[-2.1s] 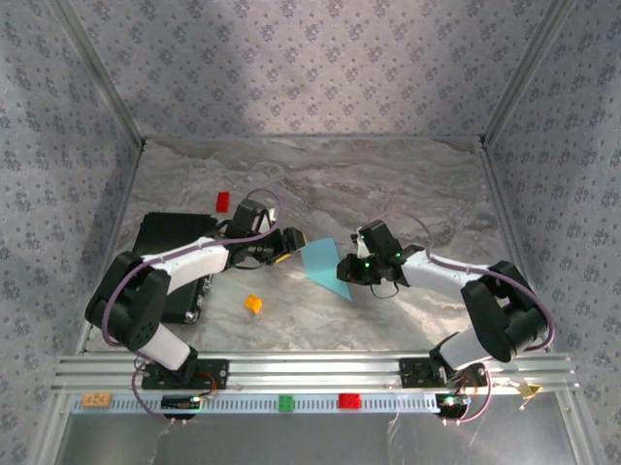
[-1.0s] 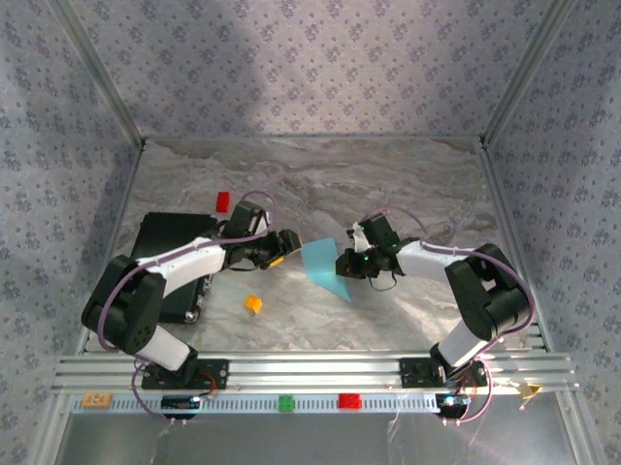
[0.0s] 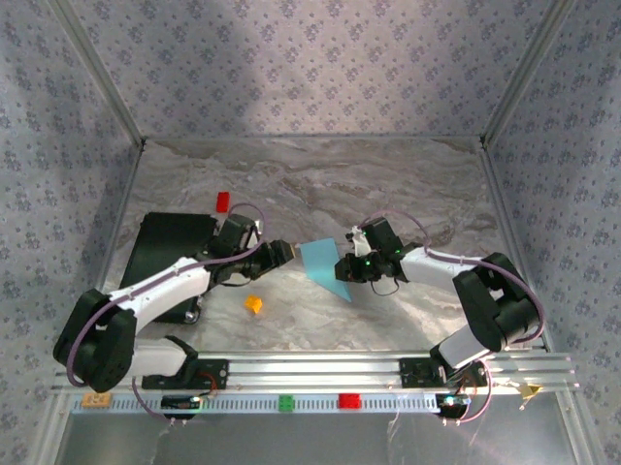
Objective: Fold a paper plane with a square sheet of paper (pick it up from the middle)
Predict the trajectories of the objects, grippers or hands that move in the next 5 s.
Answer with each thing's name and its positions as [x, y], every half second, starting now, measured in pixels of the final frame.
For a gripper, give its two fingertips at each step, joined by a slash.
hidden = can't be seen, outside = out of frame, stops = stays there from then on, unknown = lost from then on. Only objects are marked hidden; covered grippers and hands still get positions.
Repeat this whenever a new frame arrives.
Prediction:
robot's left gripper: [274, 266]/[291, 256] [290, 259]/[307, 248] [300, 260]/[315, 249] [312, 254]/[319, 248] [313, 248]/[313, 248] [316, 250]/[318, 247] stops
robot's right gripper: [335, 275]/[337, 275] [335, 268]/[335, 268] [336, 268]/[337, 268] [338, 269]/[340, 270] [342, 268]/[356, 268] [329, 283]/[341, 273] [330, 287]/[340, 277] [334, 284]/[340, 278] stops

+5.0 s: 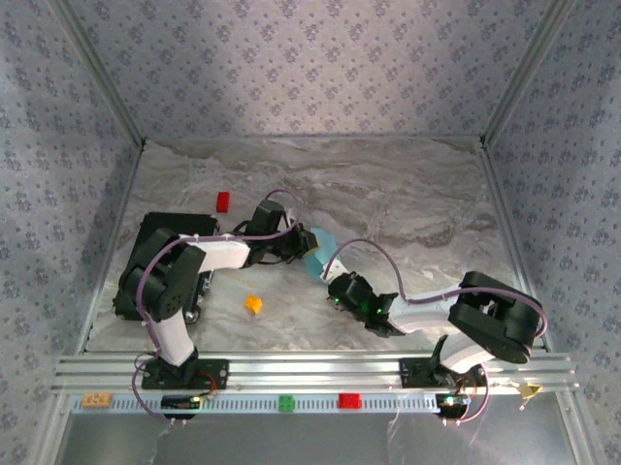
robot's left gripper: [319, 246]/[320, 246] [313, 250]/[320, 244] [302, 244]/[313, 235] [302, 244]/[311, 237] [310, 251]/[311, 250] [313, 255]/[314, 254] [316, 251]/[317, 250] stops
robot's right gripper: [335, 279]/[339, 277] [336, 277]/[336, 277] [334, 277]/[334, 277] [329, 272]/[329, 272] [325, 274]/[326, 274] [326, 272]/[326, 272] stops

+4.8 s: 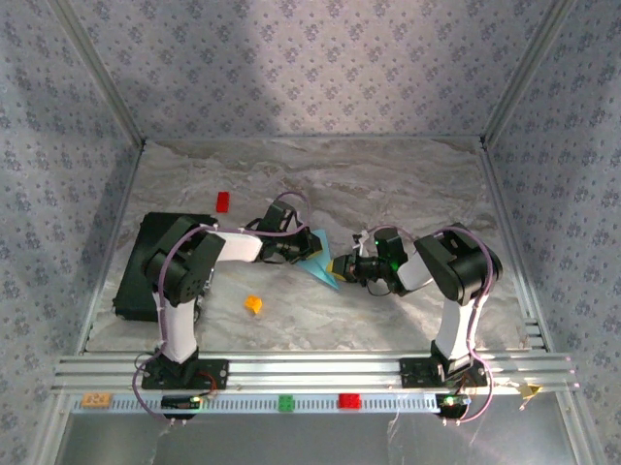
robot's right gripper: [327, 269]/[327, 269] [327, 269]/[327, 269] [327, 270]/[330, 273] [330, 277]/[331, 278] [331, 280]/[331, 281] [332, 285]/[333, 286] [333, 288]/[334, 289] [334, 290]/[335, 290] [334, 291]/[336, 292] [335, 294]/[337, 294] [331, 272]/[332, 272]

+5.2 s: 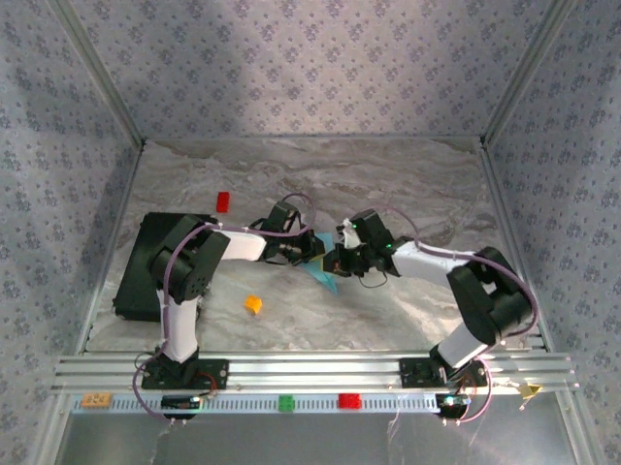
robot's left gripper: [324, 254]/[325, 253] [324, 254]/[325, 253] [325, 255]/[326, 254] [326, 256]/[327, 256] [326, 257]/[327, 256] [325, 257]/[326, 256] [323, 258]/[324, 257] [323, 258]/[324, 257] [323, 257]/[324, 257] [319, 257]/[323, 254] [326, 266]/[327, 265]
robot's right gripper: [322, 269]/[322, 269] [320, 275]/[320, 275] [323, 281]/[323, 281] [329, 291]/[329, 291] [334, 301]/[335, 301] [337, 286]/[337, 286] [331, 276]/[331, 276] stops

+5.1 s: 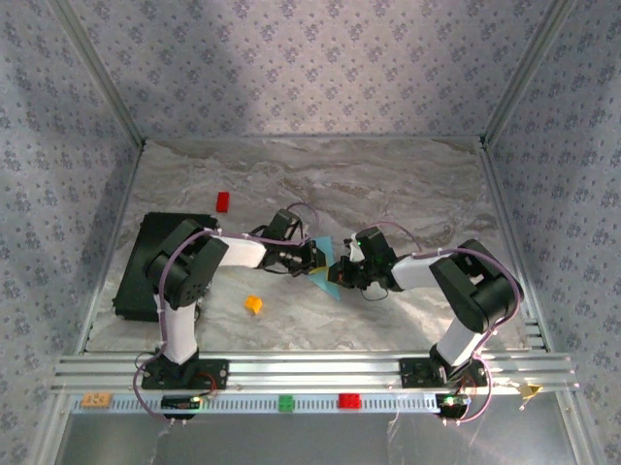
robot's left gripper: [326, 267]/[327, 266] [320, 258]/[321, 257] [308, 245]/[309, 244] [301, 238]/[302, 237] [310, 242]/[312, 241] [315, 246]/[316, 245] [300, 234]/[302, 233] [320, 242]/[322, 241] [320, 253]/[321, 252] stops
robot's right gripper: [327, 278]/[328, 279] [328, 279]/[328, 279] [328, 279]/[329, 279] [329, 280]/[329, 280] [329, 280]/[330, 280] [330, 280]/[330, 281] [330, 280]/[330, 281] [330, 281]/[330, 281] [331, 280]/[331, 280] [318, 267]/[318, 267] [330, 286]/[330, 286]

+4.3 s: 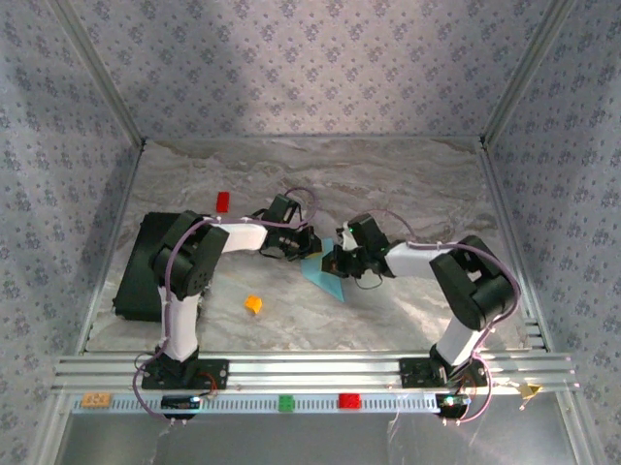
robot's right gripper: [321, 269]/[321, 269] [324, 276]/[324, 276] [339, 297]/[339, 297] [331, 288]/[331, 288] [343, 307]/[343, 307] [344, 296]/[352, 301] [340, 299]/[347, 304] [338, 296]/[344, 300] [336, 285]/[341, 289] [336, 280]/[338, 282] [339, 281]/[339, 281]

